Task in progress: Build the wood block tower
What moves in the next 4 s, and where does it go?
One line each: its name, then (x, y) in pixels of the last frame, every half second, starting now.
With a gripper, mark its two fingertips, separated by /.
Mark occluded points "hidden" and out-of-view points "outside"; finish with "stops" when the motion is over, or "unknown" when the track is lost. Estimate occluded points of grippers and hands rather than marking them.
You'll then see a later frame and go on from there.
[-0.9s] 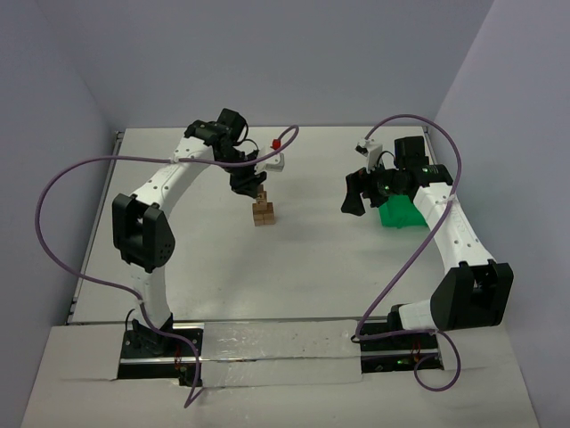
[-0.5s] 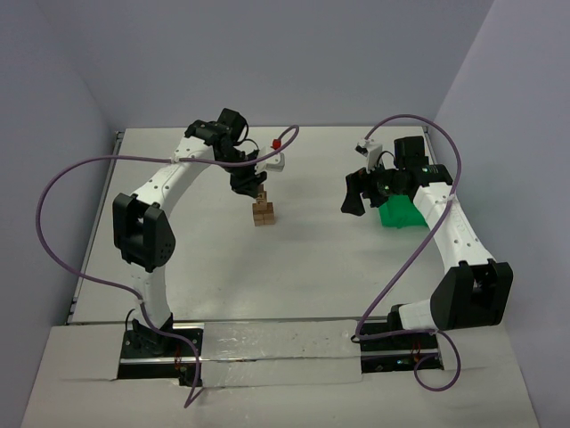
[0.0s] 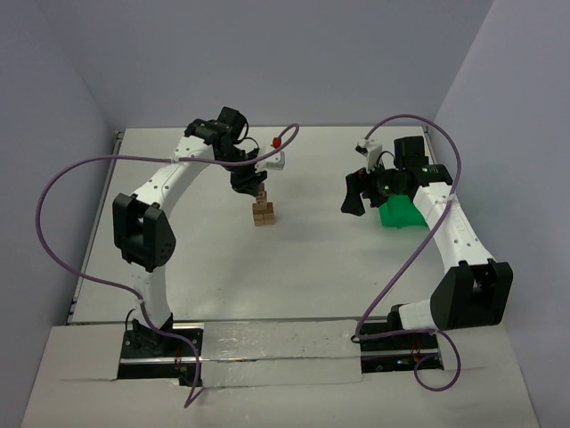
robot's left gripper: (258, 186)/(258, 195) (259, 187)/(258, 197) (260, 188)/(259, 196) (261, 187)/(261, 195) (261, 187)/(261, 195) (261, 187)/(261, 196) (261, 184)/(261, 202) (241, 156)/(245, 185) (189, 186)/(211, 202)

